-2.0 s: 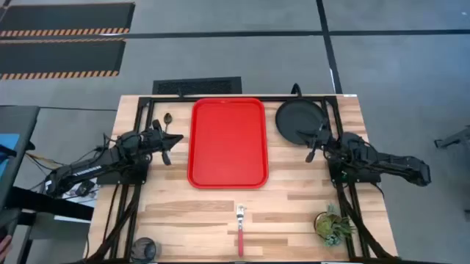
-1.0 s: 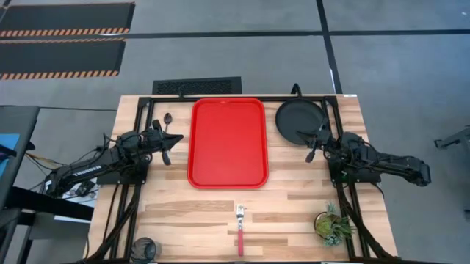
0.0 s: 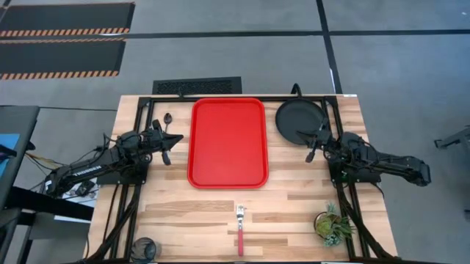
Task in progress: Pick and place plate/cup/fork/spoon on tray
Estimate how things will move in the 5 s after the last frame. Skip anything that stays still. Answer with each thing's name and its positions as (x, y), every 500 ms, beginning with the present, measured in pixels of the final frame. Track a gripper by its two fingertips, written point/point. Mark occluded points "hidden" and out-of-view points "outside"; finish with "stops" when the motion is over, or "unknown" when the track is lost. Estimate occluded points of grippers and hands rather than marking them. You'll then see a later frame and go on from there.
robot's right gripper: (296, 132)/(297, 130) (295, 132)/(296, 130) (289, 130)/(289, 130) (271, 140)/(271, 139) (263, 145)/(267, 143) (258, 143)/(263, 142) (254, 143)/(258, 142) (255, 139)/(256, 139) (252, 132)/(253, 132) (248, 120)/(249, 119) (252, 105)/(253, 104)

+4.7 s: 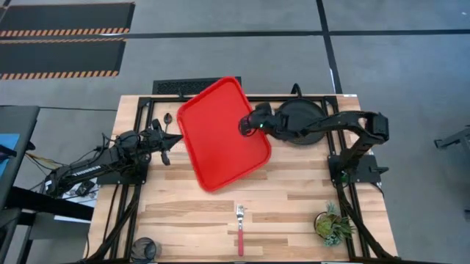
red plastic tray: (224, 133) (224, 142) (225, 152) (227, 158) (231, 159) (233, 160) (233, 161) (233, 162) (234, 164) (239, 165) (243, 165)
robot's right gripper: (252, 112)/(254, 112) (248, 103)/(249, 102) (235, 112)/(235, 110) (233, 122)/(233, 121) (235, 121)/(235, 120) (236, 124)/(235, 123) (235, 125)/(235, 124) (235, 125)/(235, 122) (239, 129)/(239, 127) (244, 129)/(244, 127) (245, 130)/(245, 126)

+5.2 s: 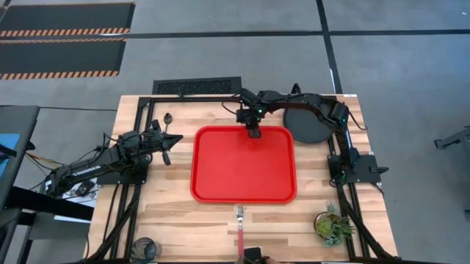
robot's left gripper: (183, 137)/(183, 137) (185, 144)/(185, 144) (186, 150)/(186, 150) (189, 157)/(189, 157) (187, 157)/(187, 157) (184, 158)/(184, 158) (184, 158)/(184, 158) (181, 155)/(181, 155) (183, 151)/(183, 151) (190, 149)/(190, 149) (188, 148)/(188, 148)
robot's right gripper: (245, 130)/(244, 125) (250, 130)/(250, 129) (284, 150)/(284, 150) (298, 160)/(298, 160) (291, 160)/(291, 159) (287, 160)/(288, 160) (286, 159)/(286, 158) (285, 158)/(286, 156) (287, 156)/(288, 153) (290, 148)/(290, 147) (294, 145)/(298, 139)

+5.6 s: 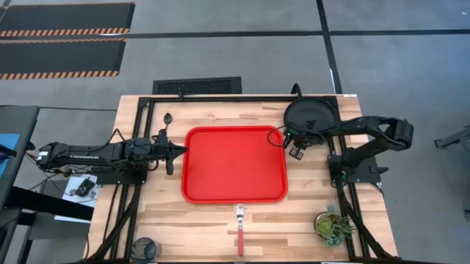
dark round plate: (311, 120) (306, 118) (285, 122) (257, 139) (239, 157) (231, 159) (228, 161) stops
robot's right gripper: (298, 143)/(300, 141) (297, 136)/(298, 136) (277, 140)/(277, 139) (255, 168)/(255, 167) (241, 180)/(241, 179) (235, 185)/(235, 184) (234, 187)/(234, 186) (234, 188)/(234, 186) (235, 190)/(233, 186) (234, 191)/(231, 184) (237, 188)/(234, 181)

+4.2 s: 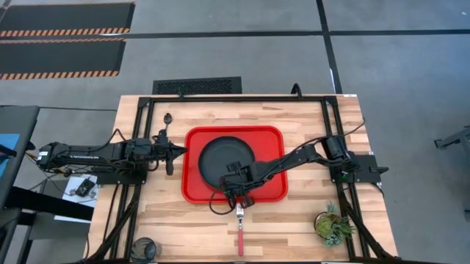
fork with red handle: (240, 230) (240, 230) (240, 230) (240, 230) (240, 230) (240, 230) (240, 230) (242, 226) (247, 215) (252, 204) (255, 195)
robot's right gripper: (235, 191)/(233, 185) (232, 191)/(230, 183) (242, 192)/(241, 189) (248, 210)/(248, 209) (245, 228)/(241, 222) (245, 233)/(239, 230) (245, 233)/(239, 231) (243, 230)/(239, 229) (244, 232)/(241, 232) (258, 206)/(257, 206) (262, 189)/(262, 189)

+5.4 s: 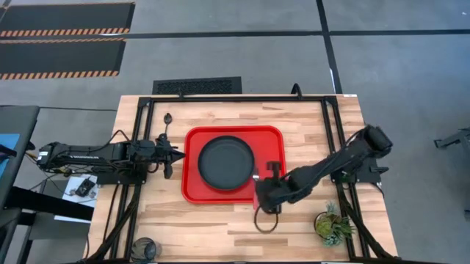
fork with red handle: (256, 189) (258, 186) (258, 183) (259, 182) (259, 180) (269, 174) (272, 163) (273, 158) stops
robot's right gripper: (262, 186)/(262, 186) (255, 189)/(263, 184) (252, 188)/(259, 185) (256, 186)/(261, 184) (258, 185)/(260, 183) (266, 174)/(268, 174) (273, 160)/(275, 160) (273, 161)/(275, 161) (275, 160)/(277, 160) stops

